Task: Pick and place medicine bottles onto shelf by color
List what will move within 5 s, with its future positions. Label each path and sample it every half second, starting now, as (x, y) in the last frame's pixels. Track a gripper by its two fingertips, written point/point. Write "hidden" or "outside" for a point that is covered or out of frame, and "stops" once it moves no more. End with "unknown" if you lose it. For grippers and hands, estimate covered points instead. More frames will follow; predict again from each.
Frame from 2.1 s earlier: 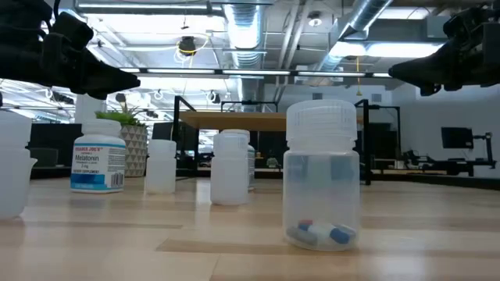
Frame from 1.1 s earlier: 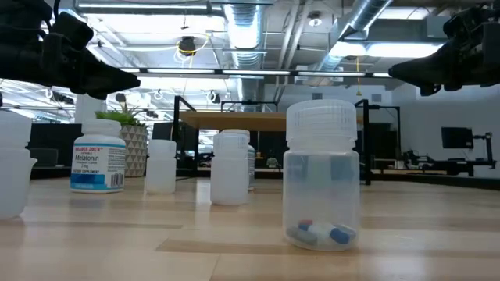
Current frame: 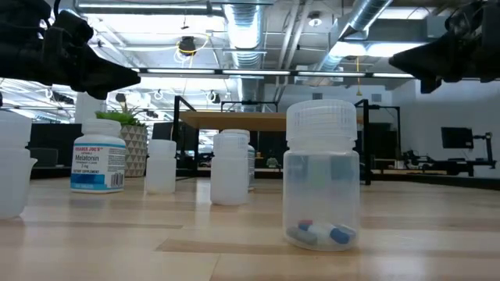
robot's right gripper: (393, 55)/(390, 60) (399, 24)/(393, 36) outside (464, 34)/(453, 57) (472, 75)/(470, 91) (497, 107)/(498, 118) outside outside outside outside (387, 91)/(393, 97)

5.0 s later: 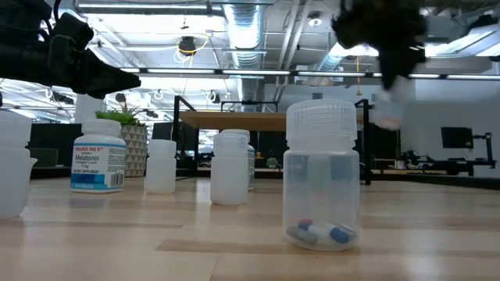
clear bottle with pink pills: (392, 103) (339, 84) (323, 93) hidden hidden hidden hidden hidden hidden hidden hidden
robot's right gripper: (387, 91)/(393, 97) (325, 72)/(332, 77) (322, 88)/(329, 90) (310, 100)/(315, 102) (311, 102)/(316, 104) (311, 103)/(317, 106) (310, 101)/(316, 104) (310, 75)/(317, 79) (337, 23)/(340, 33) (355, 55)/(358, 65) (330, 100)/(334, 109)

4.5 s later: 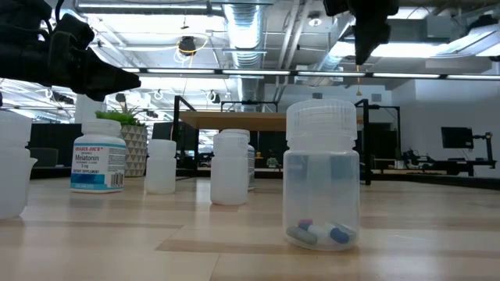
robot's right gripper: (355, 55)/(358, 65) (330, 100)/(334, 109) (325, 121)/(320, 127) (315, 119)/(311, 125) (321, 134)/(318, 138) (318, 139)/(315, 142) (316, 150)/(313, 152) (312, 149)/(309, 151) (316, 166)/(310, 166) (325, 169)/(321, 169) (309, 98)/(305, 103)

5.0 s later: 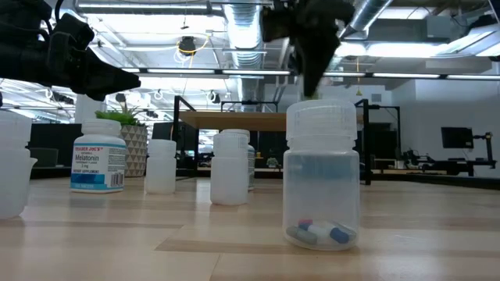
small whitish pill bottle: (309, 97) (310, 86) (317, 96) (316, 102) stops
robot's right gripper: (309, 98)/(305, 103) (304, 87)/(311, 91) (311, 98)/(320, 100) (309, 106)/(318, 108) (308, 106)/(320, 108) (308, 92)/(320, 95) (306, 45)/(315, 56) outside outside outside outside/(321, 12)

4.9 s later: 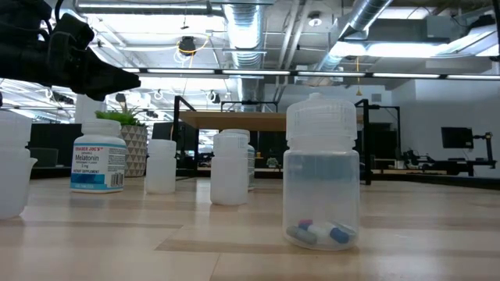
clear bottle with blue capsules: (321, 176) (321, 176) (323, 174) (324, 173) (335, 152) (309, 79) (288, 37) (294, 52) (301, 65) (334, 70) (334, 86)
robot's right gripper: outside (320, 50)/(330, 91) (331, 127)/(334, 142) (313, 159)/(323, 161) (320, 158)/(324, 159) (311, 61)/(311, 69) (285, 20)/(290, 27) (292, 46)/(299, 51) (298, 56)/(304, 60) (333, 63)/(338, 67) (329, 81)/(336, 84)

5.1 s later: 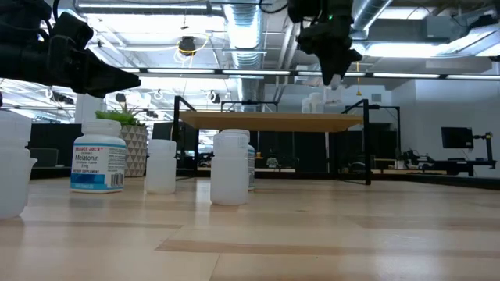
clear bottle with blue capsules: (332, 91) (323, 101) stops
robot's right gripper: (328, 85)/(335, 88) (319, 96)/(326, 99) (315, 97)/(324, 100) (314, 94)/(324, 97) (319, 57)/(328, 63) outside/(367, 8) outside outside outside outside outside

